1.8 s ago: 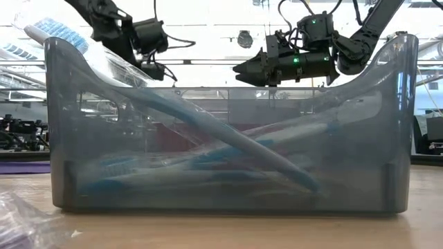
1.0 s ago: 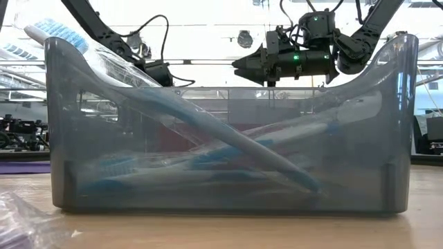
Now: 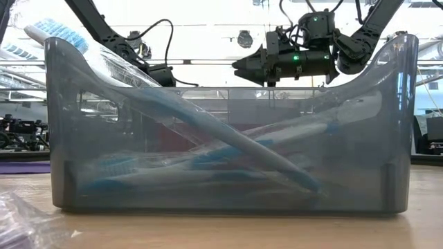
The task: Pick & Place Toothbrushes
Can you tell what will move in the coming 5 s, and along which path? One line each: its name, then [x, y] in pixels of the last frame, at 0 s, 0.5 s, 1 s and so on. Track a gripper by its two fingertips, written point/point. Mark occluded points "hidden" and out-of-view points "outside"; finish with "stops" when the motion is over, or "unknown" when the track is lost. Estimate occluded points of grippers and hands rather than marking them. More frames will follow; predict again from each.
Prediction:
white and green toothbrush: hidden hidden hidden [189, 77] [190, 75] [190, 75] [199, 76] [209, 75] [222, 83] [228, 87] hidden
robot's left gripper: [153, 157]/[153, 157] [161, 121]/[161, 121] [186, 67]/[186, 67] [197, 46]/[197, 46] [196, 46]/[196, 46] [195, 48]/[195, 48] [191, 56]/[193, 51] [179, 72]/[181, 68] [178, 74]/[181, 69] [181, 71]/[183, 66] [180, 71]/[183, 66]
robot's right gripper: [233, 65]/[235, 72] [233, 67]/[235, 74] [225, 45]/[227, 54] [212, 34]/[214, 43] [190, 28]/[193, 36] [191, 34]/[192, 36] [197, 36]/[198, 38] [206, 36]/[206, 37] [226, 48]/[227, 49] [232, 52]/[232, 54] [230, 53]/[233, 59]

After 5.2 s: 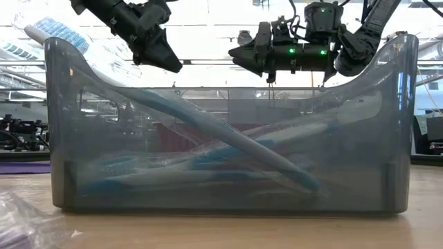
green wrapped toothbrush: hidden hidden hidden hidden hidden hidden hidden [179, 75] [190, 59] [197, 48] [197, 46]
robot's left gripper: [180, 71]/[182, 68] [155, 100]/[158, 101] [142, 138]/[145, 140] [136, 152]/[137, 155] [135, 162]/[135, 165] [135, 165]/[135, 165] [140, 141]/[141, 141] [179, 82]/[179, 82] [202, 46]/[202, 45] [208, 30]/[208, 30] [208, 32]/[208, 30]
robot's right gripper: [230, 52]/[234, 60] [229, 52]/[232, 59] [228, 50]/[231, 58] [228, 51]/[231, 58] [228, 53]/[231, 60] [227, 56]/[231, 63] [227, 58]/[231, 65] [223, 43]/[226, 51] [217, 34]/[219, 42] [211, 17]/[213, 26] [208, 14]/[208, 15]

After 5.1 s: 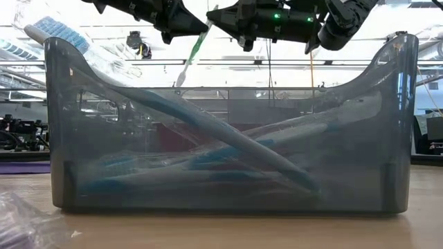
green wrapped toothbrush: [197, 46] [198, 54] [202, 65] [216, 78] hidden hidden hidden hidden hidden hidden hidden
robot's left gripper: [208, 32]/[208, 30] [204, 38]/[204, 35] [181, 63]/[182, 59] [165, 75]/[167, 71] [168, 70]/[169, 66] [167, 70]/[169, 66] [167, 70]/[168, 66] [139, 64]/[134, 52] [29, 72]/outside outside outside
robot's right gripper: [208, 14]/[208, 15] [207, 21]/[208, 22] [210, 33]/[210, 34] [222, 47]/[222, 48] [229, 59]/[229, 60] [225, 67]/[227, 70] [225, 66]/[230, 72] stops

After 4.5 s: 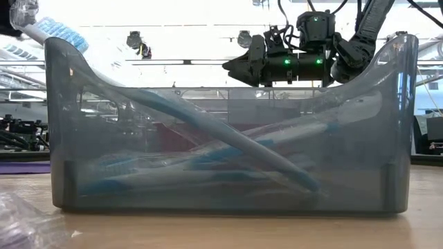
purple wrapped toothbrush: [15, 227] [20, 220] [24, 214] [19, 50] hidden hidden [192, 26] [195, 34] [198, 40] [203, 50] [223, 75]
blue wrapped toothbrush: [173, 107] [178, 110] [184, 112] [190, 114] [207, 120] stops
robot's left gripper: outside outside outside outside outside [160, 14]/[160, 14] [183, 30]/[183, 30] [187, 40]/[187, 40] [188, 45]/[188, 45] [186, 46]/[188, 45] [177, 55]/[181, 53]
robot's right gripper: [224, 66]/[229, 73] [224, 66]/[229, 74] [224, 66]/[229, 73] [224, 66]/[229, 74] [223, 65]/[227, 72] [218, 45]/[220, 55] [216, 31]/[216, 43] [220, 9]/[218, 23] [221, 11]/[221, 12] [220, 16]/[220, 17] [243, 39]/[243, 40]

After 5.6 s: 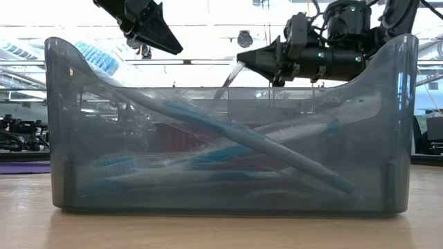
purple wrapped toothbrush: [225, 86] [223, 101] hidden hidden hidden hidden hidden hidden hidden hidden hidden
robot's left gripper: [179, 52]/[183, 51] [179, 52]/[183, 51] [179, 52]/[181, 53] [179, 56]/[179, 55] [163, 49]/[161, 45] [138, 70]/[135, 65] [124, 91]/[120, 86] [123, 86]/[119, 80] stops
robot's right gripper: [238, 57]/[238, 58] [234, 72]/[234, 73] [233, 72]/[234, 80] [233, 68]/[236, 81] [281, 66]/[280, 76] [311, 59]/[309, 68] [312, 58]/[310, 67] [320, 51]/[317, 60] [345, 7]/[339, 22] [351, 13]/[343, 30] [352, 74]/[340, 86]

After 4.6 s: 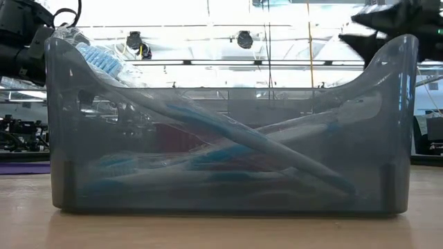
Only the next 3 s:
robot's right gripper: [347, 30]/[338, 46] [352, 75]/[340, 88] stops

